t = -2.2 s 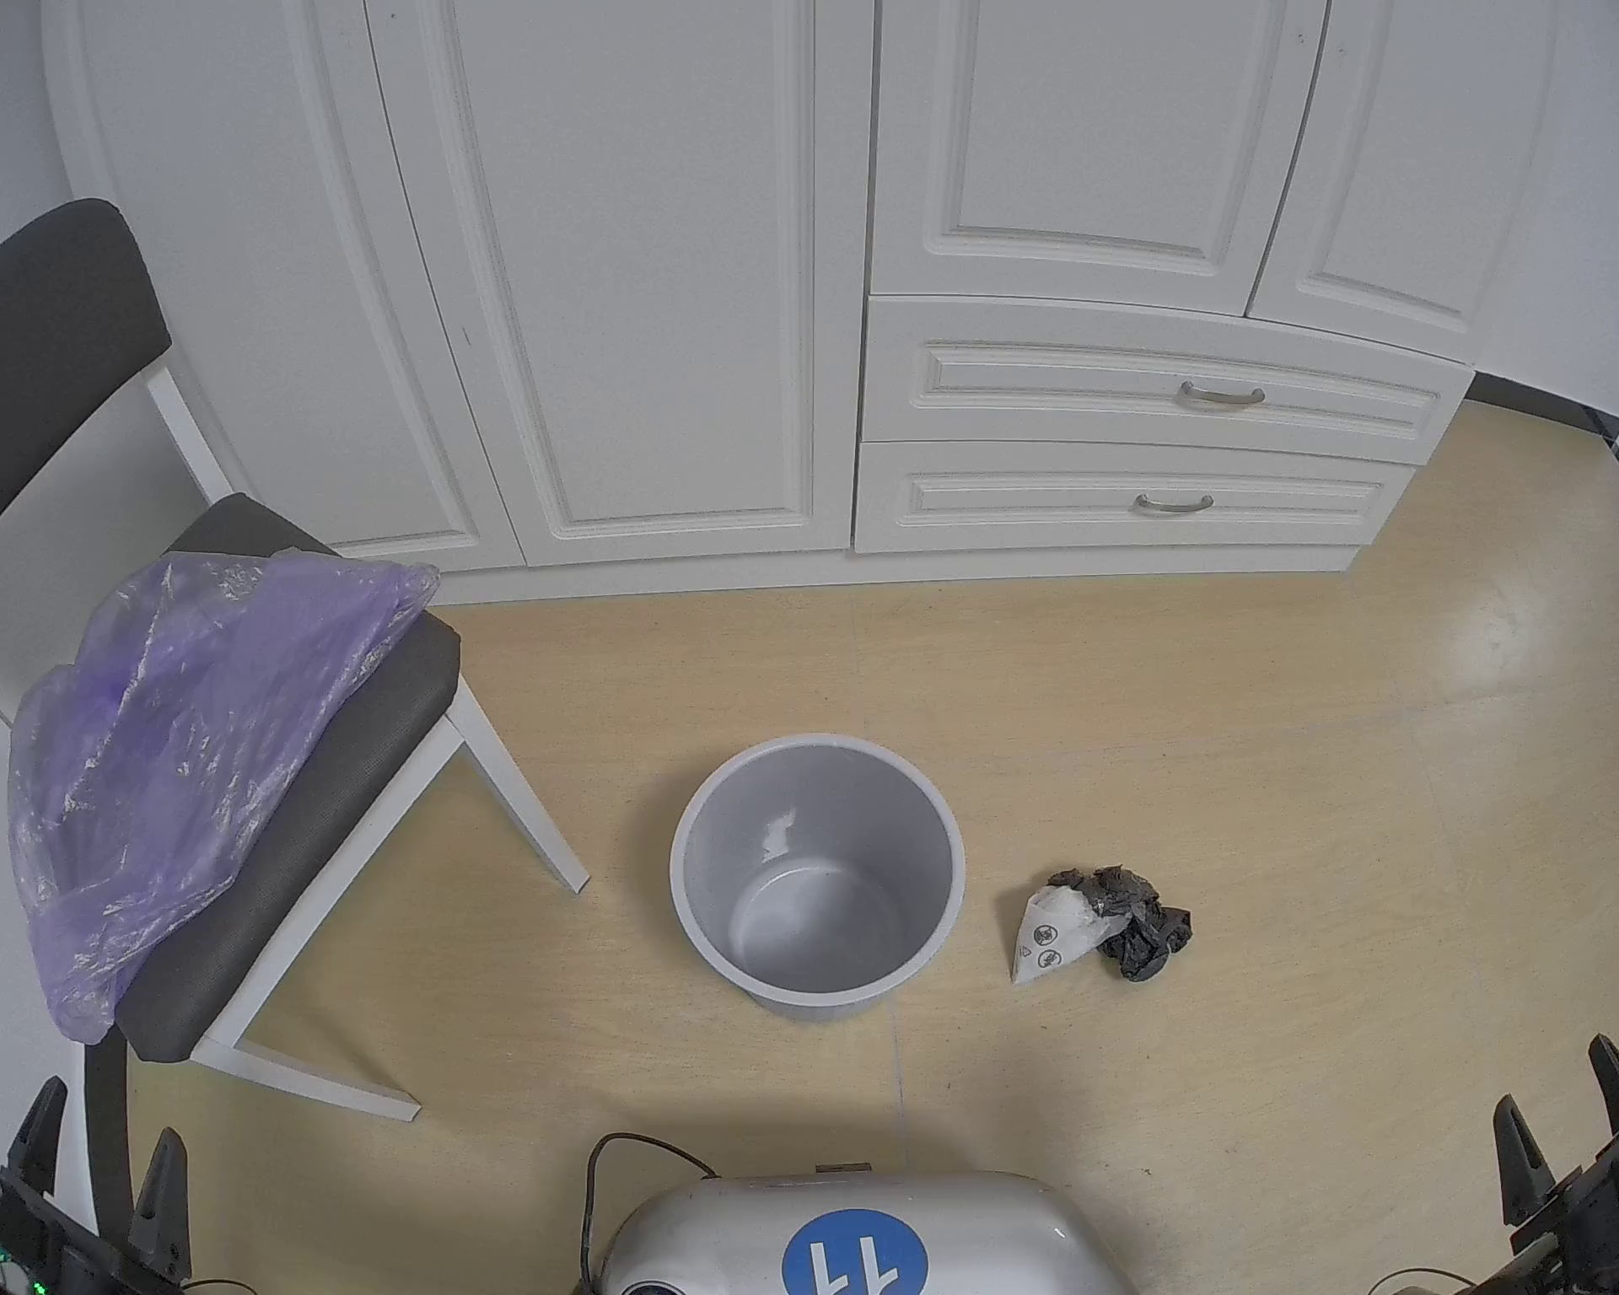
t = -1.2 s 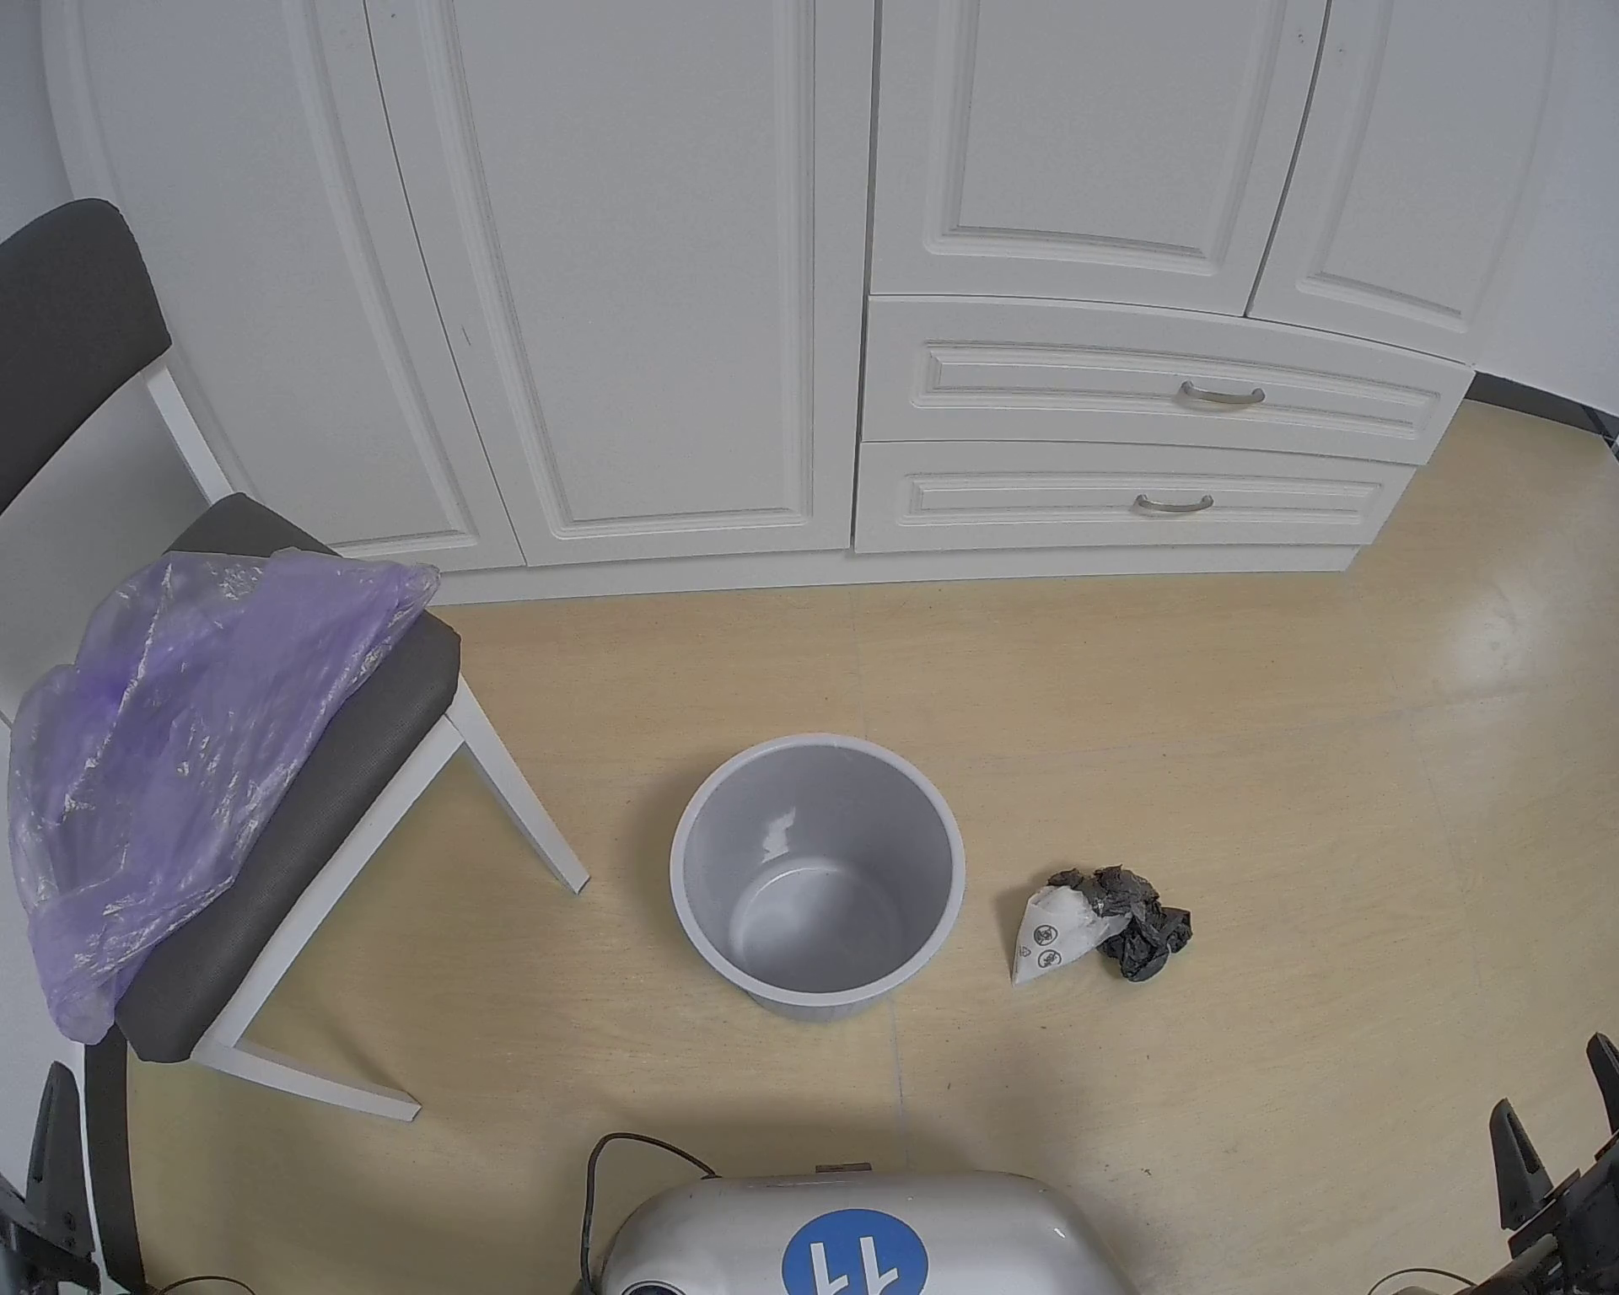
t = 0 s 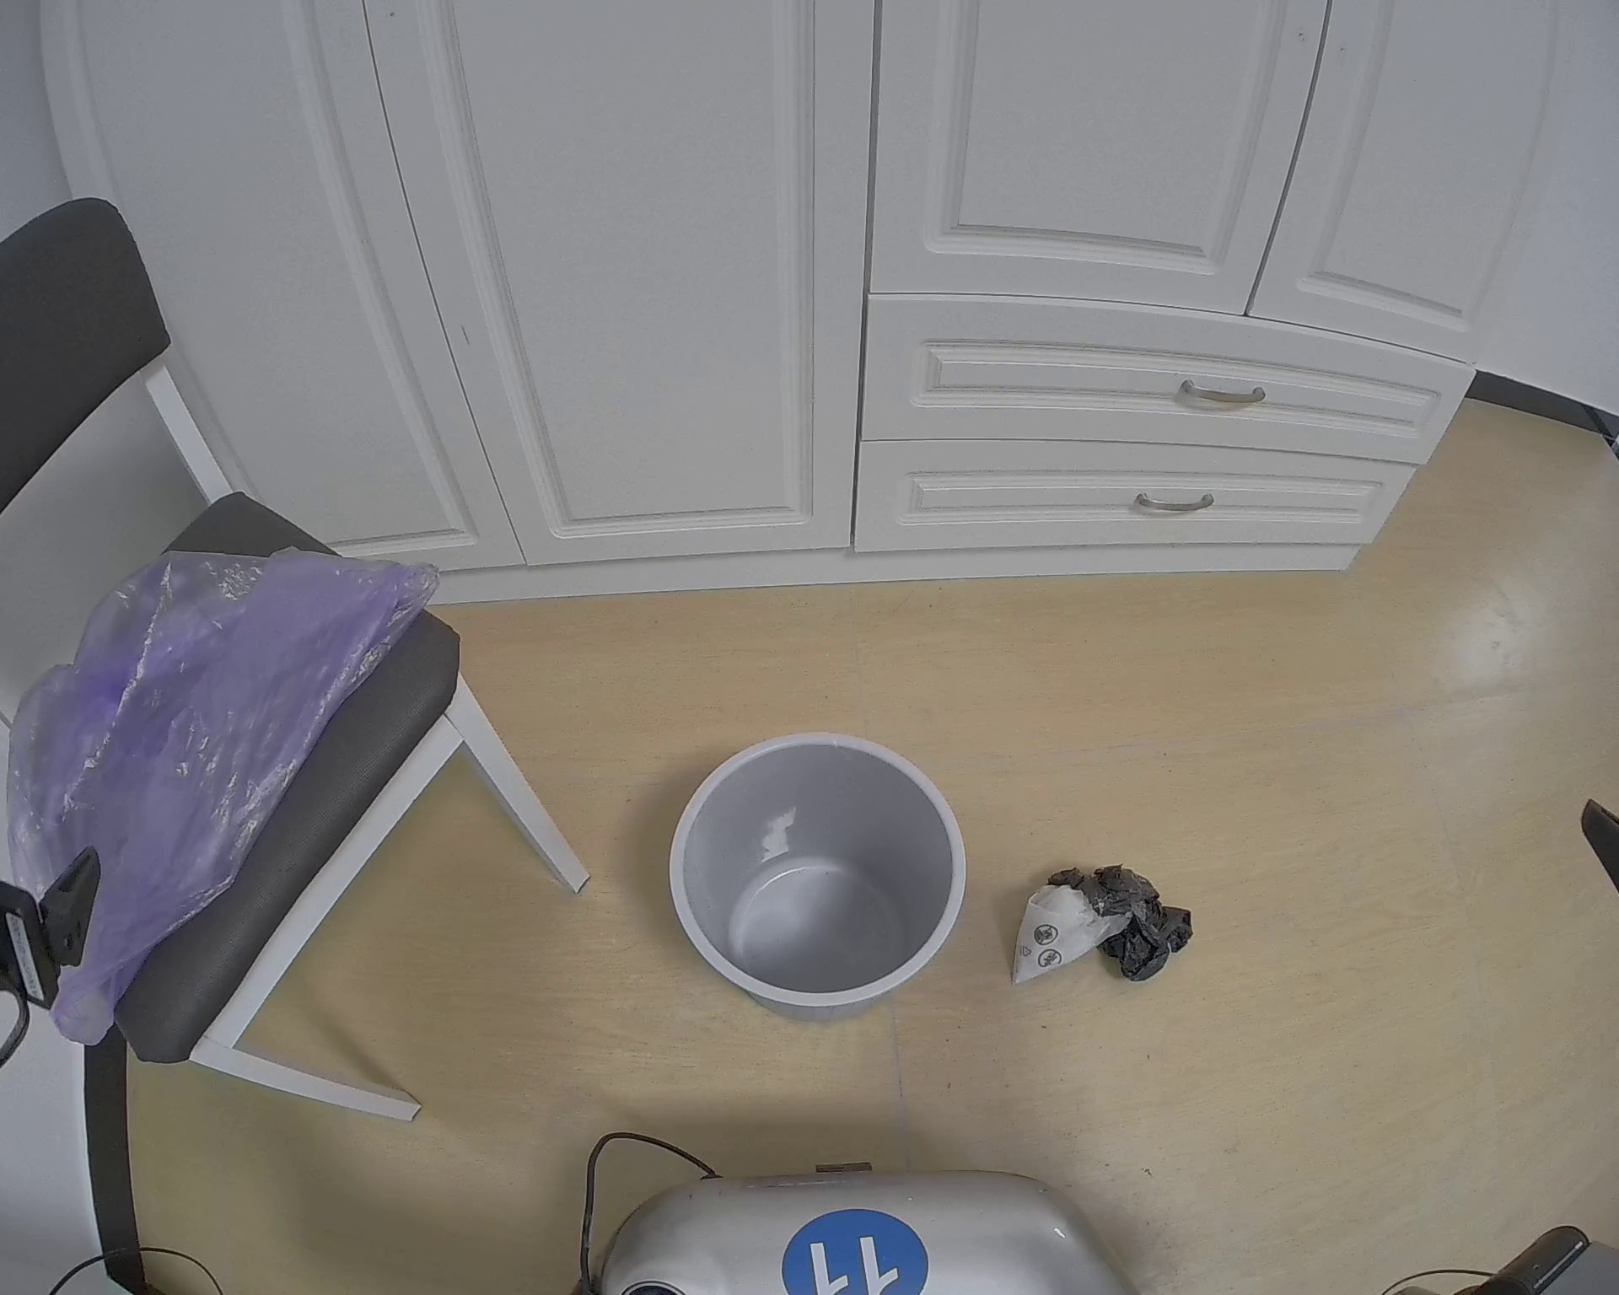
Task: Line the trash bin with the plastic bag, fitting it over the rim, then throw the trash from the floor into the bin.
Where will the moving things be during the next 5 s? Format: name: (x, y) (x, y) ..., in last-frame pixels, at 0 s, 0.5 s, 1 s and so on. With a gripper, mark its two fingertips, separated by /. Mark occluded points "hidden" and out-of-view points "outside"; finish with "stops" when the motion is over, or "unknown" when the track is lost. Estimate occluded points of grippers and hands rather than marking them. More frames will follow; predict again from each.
purple plastic bag: (182, 754) (182, 754) (182, 754) (182, 740) (182, 723) (182, 719) (182, 720) (183, 712) (185, 696) (187, 681) (190, 684)
robot's left gripper: outside/(92, 862) outside/(66, 964) outside/(80, 1051) outside/(80, 1002) outside/(88, 953) outside/(73, 947) (12, 945)/(93, 964) (1, 910)/(78, 920) outside/(53, 856) outside/(33, 810) (7, 822)/(11, 823)
robot's right gripper: (1592, 811)/outside (1522, 818)/(1598, 789) (1487, 857)/(1566, 821) (1487, 858)/(1566, 822) (1490, 859)/(1566, 820) (1500, 854)/(1574, 815) (1509, 847)/(1579, 810) (1515, 843)/(1583, 805) (1523, 826)/(1589, 791) stops

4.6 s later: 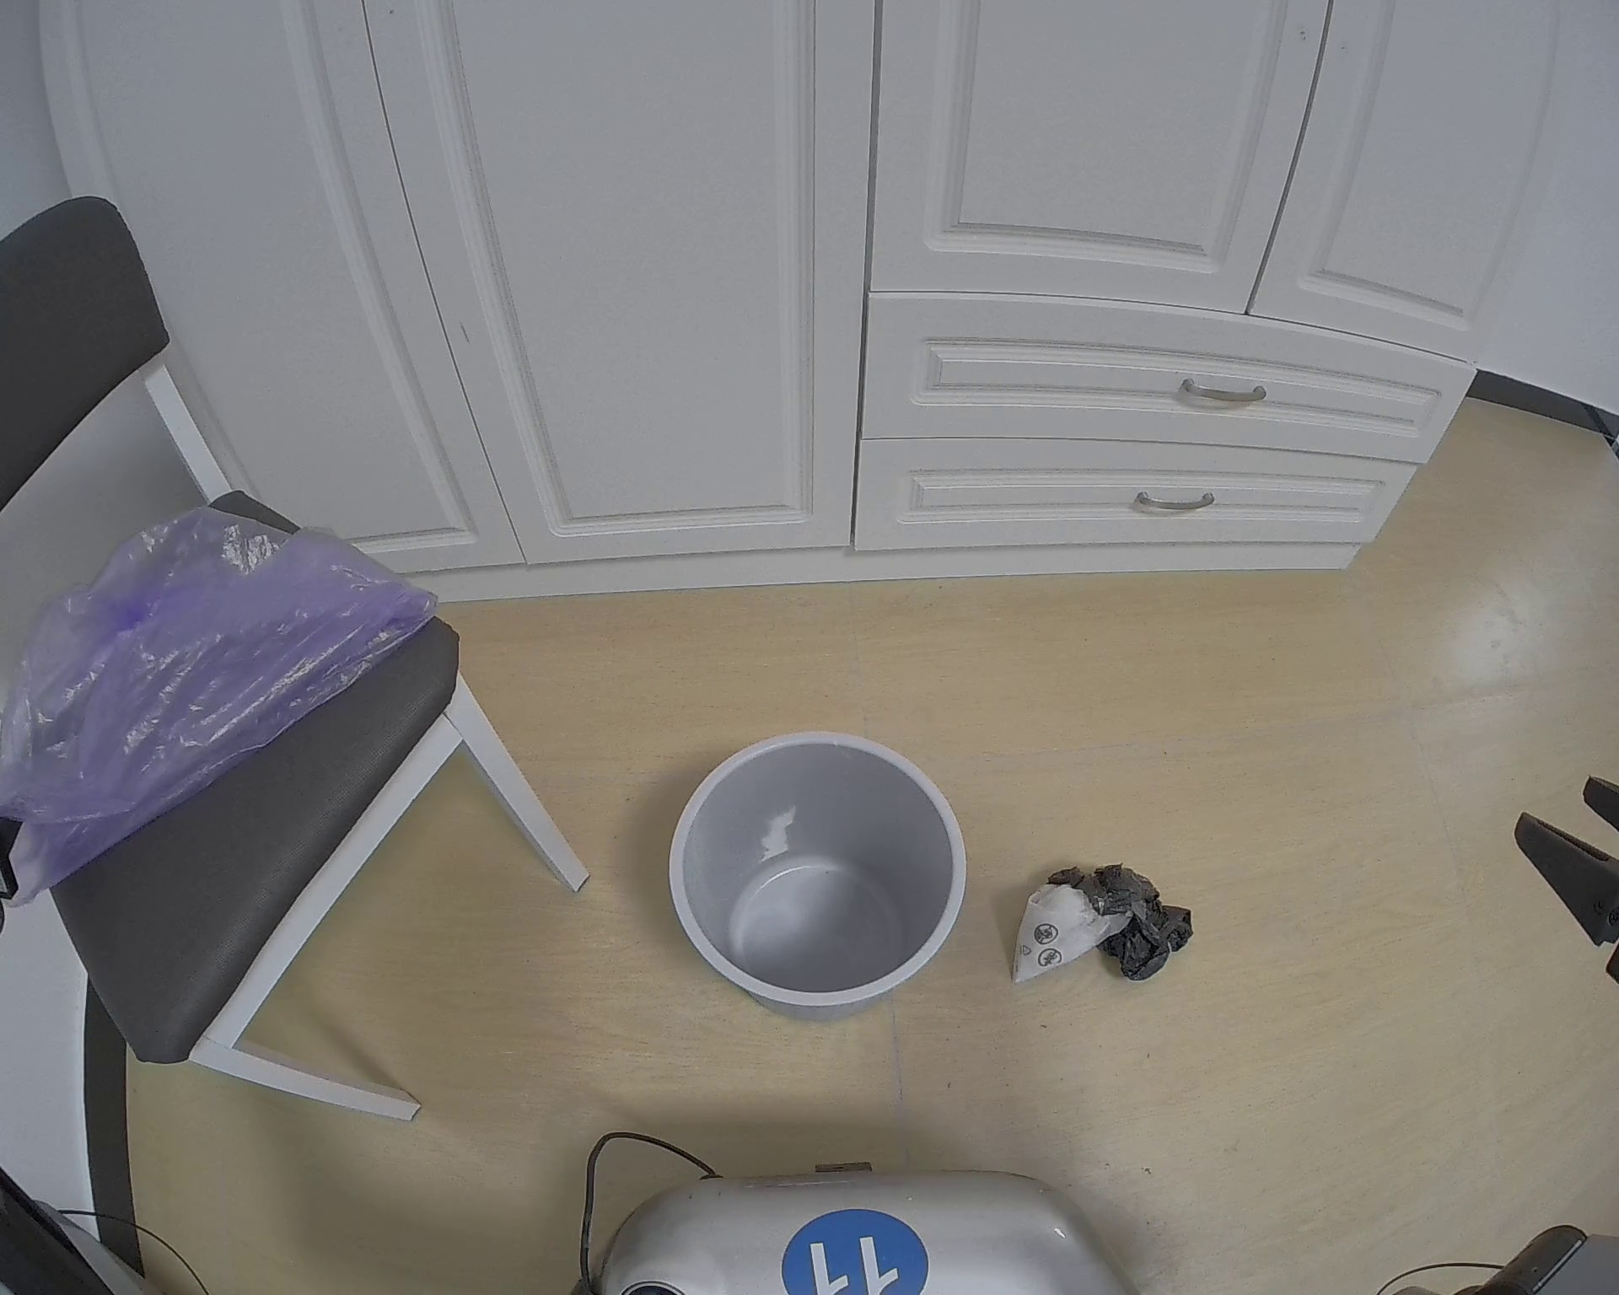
purple plastic bag: (187, 678) (191, 685) (238, 659) (328, 620) (537, 656) (697, 699) (720, 723) (694, 743) (668, 762) (669, 779) (688, 780)
robot's left gripper: outside/(20, 811) (5, 821)/(9, 822) (102, 738)/(107, 738) (283, 622)/(290, 622) (490, 560)/(500, 561) (558, 544)/(569, 545) (590, 535)/(602, 535) (577, 518)/(589, 518) (593, 526)/(605, 527) (619, 554)/(631, 555) (642, 565)/(655, 567)
robot's right gripper: (1525, 824)/(1589, 789) (1527, 825)/(1590, 788) (1520, 831)/(1582, 790) (1509, 830)/(1572, 787) (1481, 844)/(1547, 797) (1436, 842)/(1508, 794) (1417, 781)/(1493, 763) (1305, 708)/(1407, 696) (1208, 792)/(1320, 771) (1172, 846)/(1289, 812) (1163, 852)/(1281, 817)

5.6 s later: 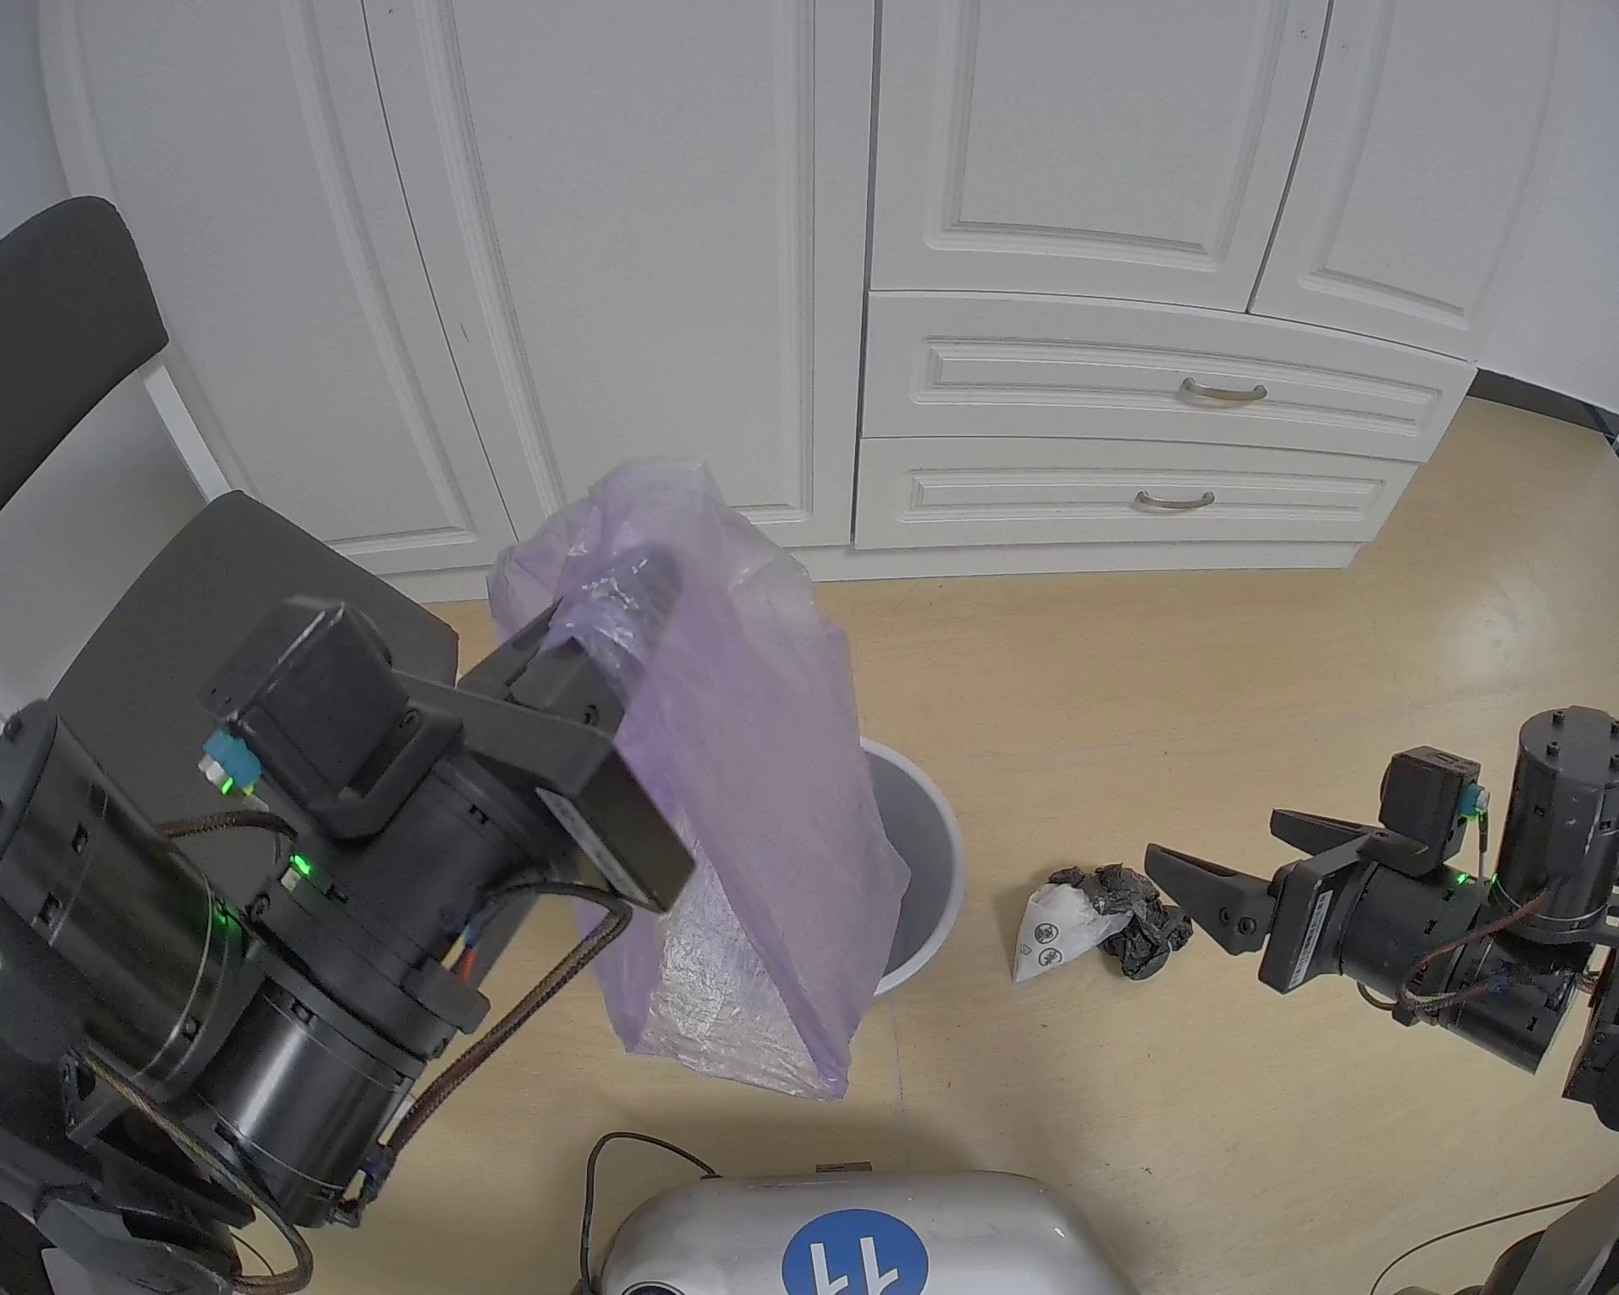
purple plastic bag: (711, 782) (726, 791) (749, 785) (788, 727) (795, 648) (746, 599) (731, 584) (792, 569) (832, 589) (897, 647) (950, 704)
robot's left gripper: (660, 573)/(672, 574) (707, 604)/(720, 606) (743, 614)/(758, 617) (726, 484)/(742, 484) (677, 266)/(691, 258) (678, 257)/(693, 249) (683, 262)/(697, 254) (679, 256)/(694, 248) (693, 317)/(707, 310) (731, 440)/(746, 436) (764, 662)/(778, 663)
robot's right gripper: (1156, 855)/(1275, 821) (1135, 861)/(1255, 828) (1113, 903)/(1235, 862) (1074, 993)/(1199, 936) (973, 1035)/(1106, 973) (895, 1135)/(1029, 1054) (835, 986)/(976, 966) (876, 859)/(982, 875) (1003, 867)/(1009, 867) (1076, 892)/(1083, 892) (1148, 784)/(1154, 785)

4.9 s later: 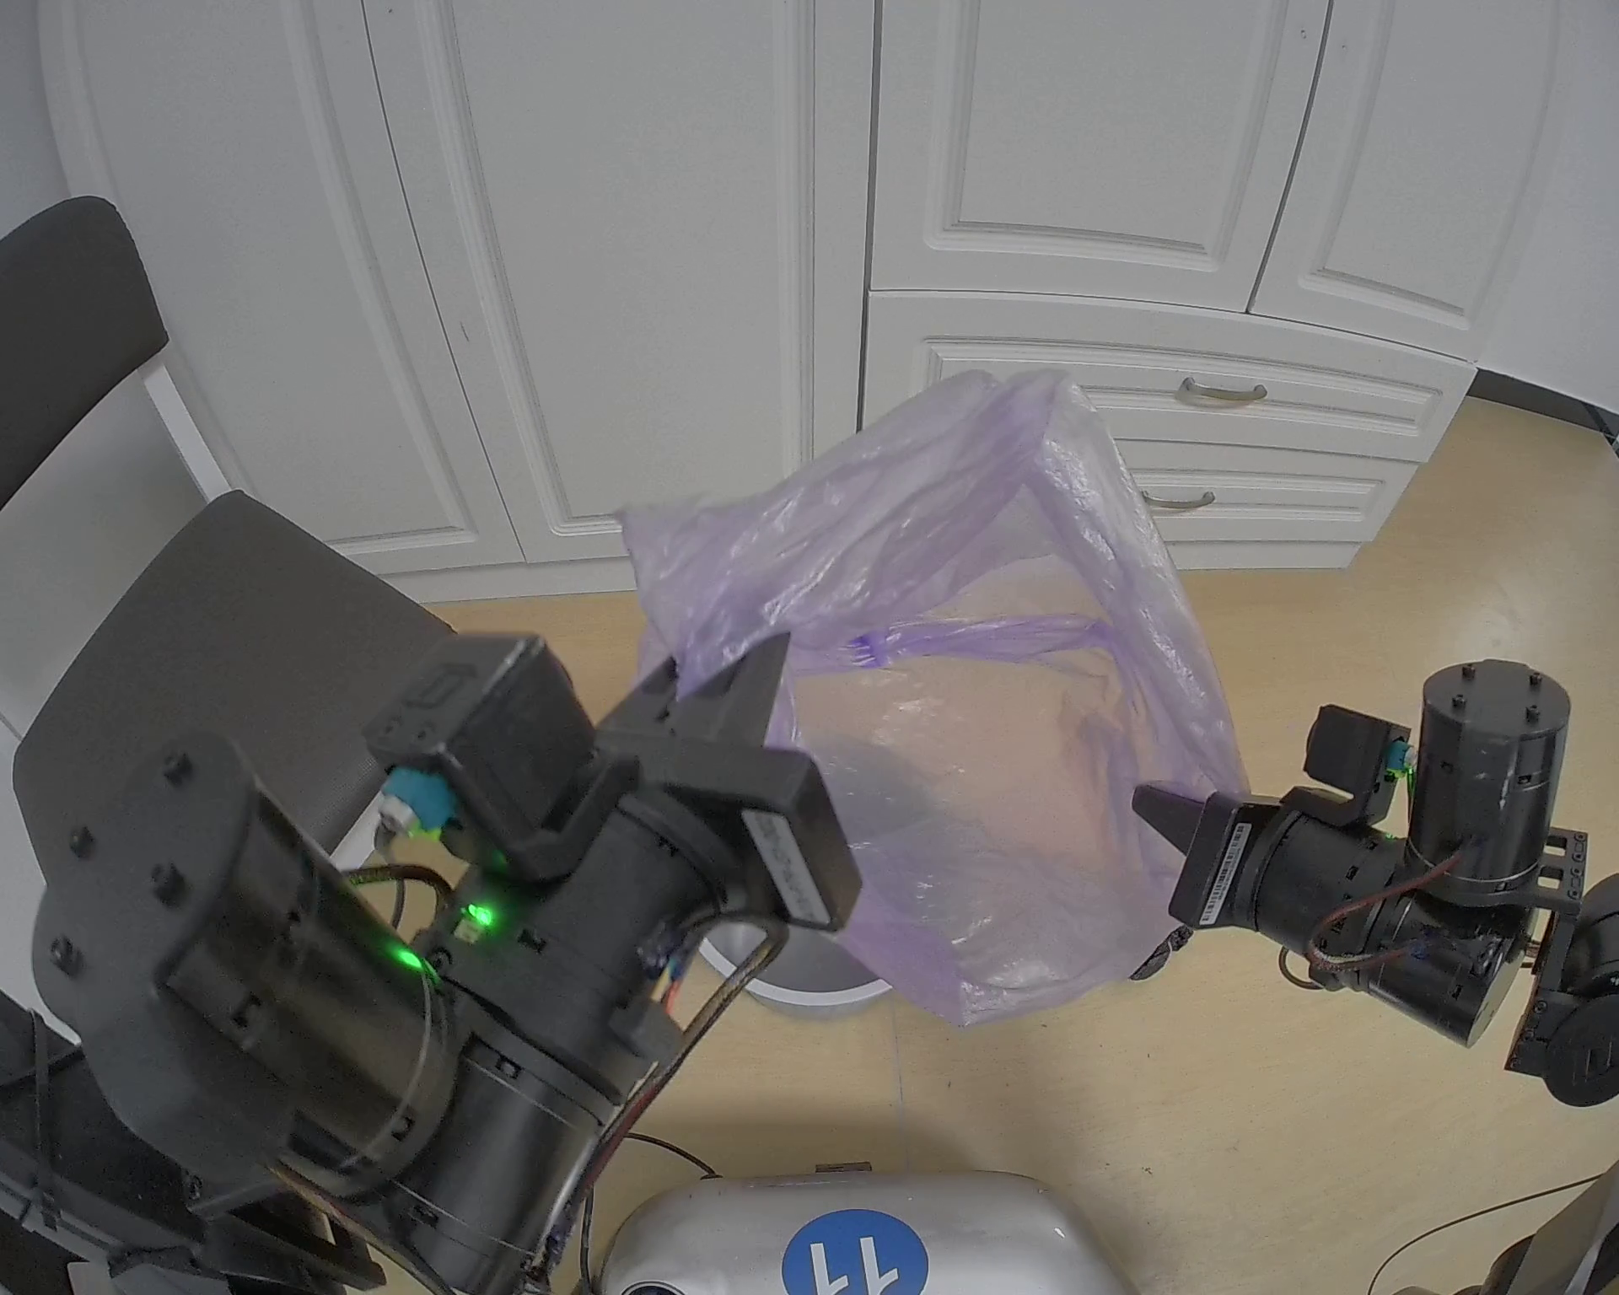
purple plastic bag: (949, 693) (956, 746) (971, 789) (967, 841) (963, 884) (957, 888) (946, 879) (927, 871) (918, 891) (925, 931) (931, 963)
robot's left gripper: (763, 627)/(778, 627) (774, 733)/(788, 735) (785, 817)/(798, 821) (827, 917)/(839, 923) (789, 926)/(800, 932) (775, 930)/(785, 937) (709, 862)/(719, 867) (610, 824)/(619, 827) (563, 821)/(571, 825) (551, 835)/(558, 839) (554, 902)/(560, 908)
robot's right gripper: (1142, 797)/(1148, 797) (1163, 763)/(1169, 764) (1170, 766)/(1176, 767) (1167, 809)/(1173, 808) (1168, 866)/(1174, 864) (1168, 882)/(1175, 879) (1194, 871)/(1201, 869) (1238, 898)/(1244, 894) (1271, 901)/(1277, 897) (1290, 949)/(1295, 945) (1307, 986)/(1312, 980)

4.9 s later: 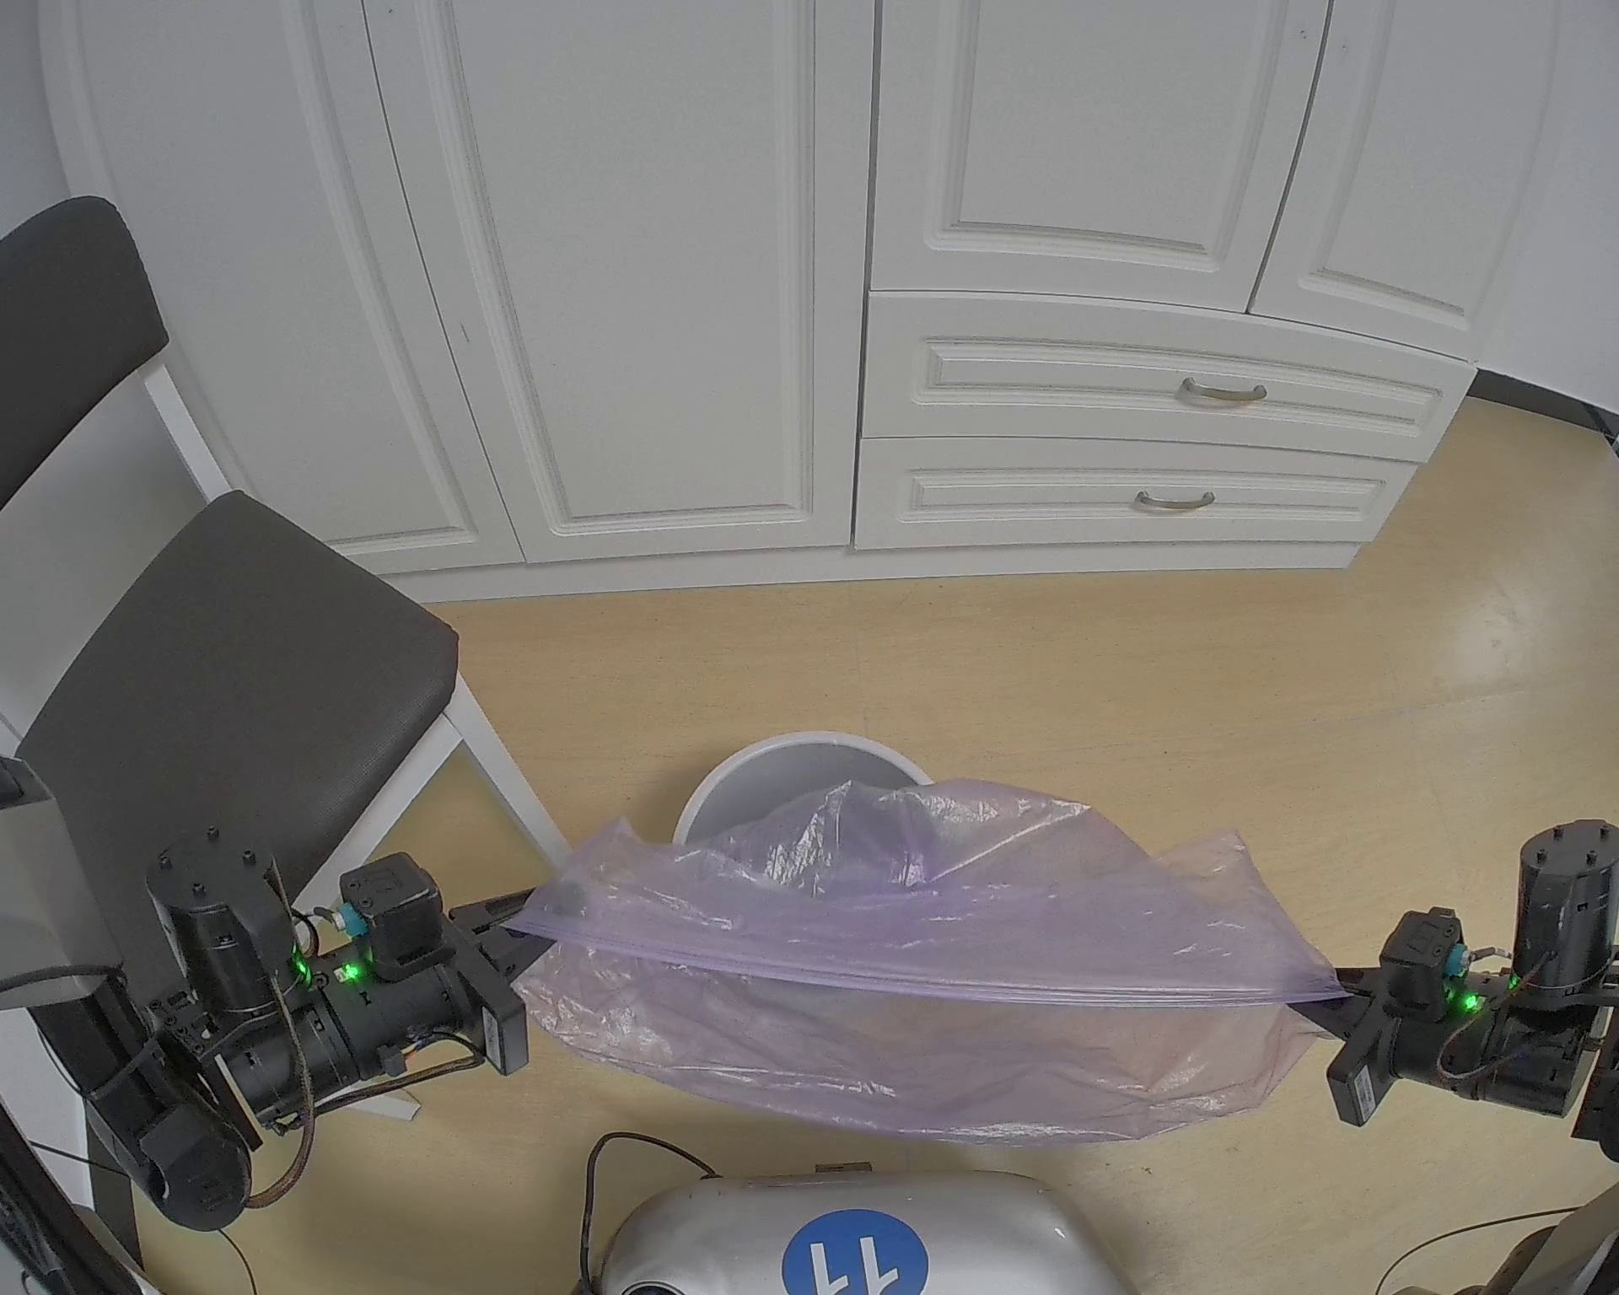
purple plastic bag: (931, 964) (930, 962) (929, 961) (936, 971) (951, 982) (958, 999) (964, 1017) (966, 974) (931, 941) (886, 906) (840, 900)
robot's left gripper: (565, 896)/(571, 902) (535, 905)/(541, 911) (536, 907)/(542, 913) (555, 920)/(561, 927) (580, 939)/(587, 945) (625, 954)/(631, 961) (687, 960)/(695, 967) (745, 947)/(754, 954) (778, 901)/(787, 906) (761, 819)/(770, 821) (752, 817)/(760, 817)
robot's right gripper: (1296, 987)/(1301, 980) (1329, 986)/(1334, 979) (1332, 985)/(1337, 979) (1331, 987)/(1336, 980) (1330, 986)/(1335, 980) (1322, 977)/(1326, 970) (1274, 1007)/(1279, 1000) (1215, 942)/(1222, 936) (1132, 936)/(1138, 932) (1049, 890)/(1055, 888) (962, 878)/(968, 878)

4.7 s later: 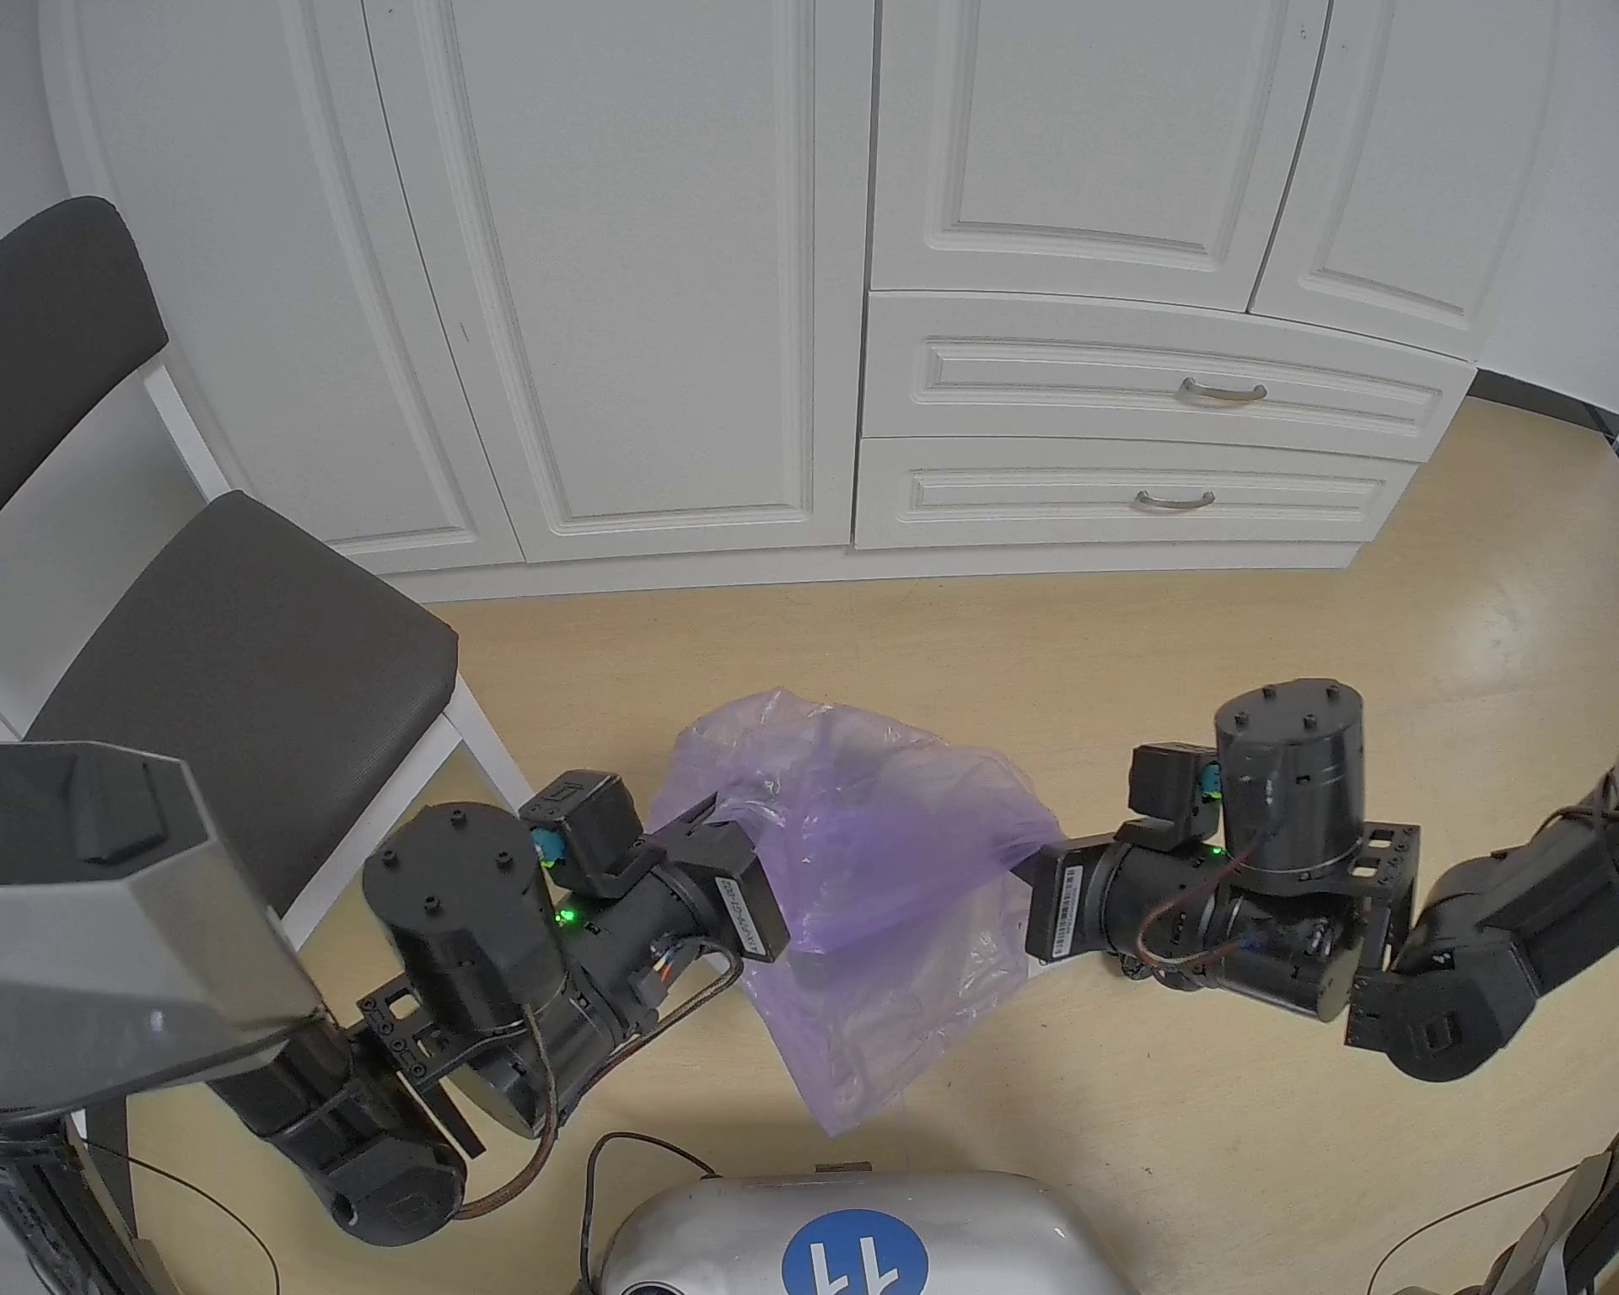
purple plastic bag: (863, 885) (825, 911) (826, 891) (827, 868) (827, 850) (825, 842) (828, 840) (832, 830) (842, 883) (855, 911) (842, 926)
robot's left gripper: (760, 791)/(769, 791) (747, 816)/(753, 816) (745, 752)/(752, 750) (699, 714)/(704, 711) (678, 697)/(683, 694) (656, 697)/(662, 695) (629, 724)/(635, 723) (594, 777)/(600, 776) (585, 841)/(592, 842) (568, 864)/(574, 866) (580, 904)/(586, 905)
robot's right gripper: (1004, 851)/(1011, 850) (947, 884)/(953, 884) (957, 841)/(962, 842) (977, 804)/(982, 806) (987, 780)/(992, 782) (1004, 774)/(1009, 776) (1048, 768)/(1053, 769) (1077, 769)/(1082, 769) (1107, 836)/(1113, 836) (1140, 862)/(1146, 861) (1107, 898)/(1113, 897)

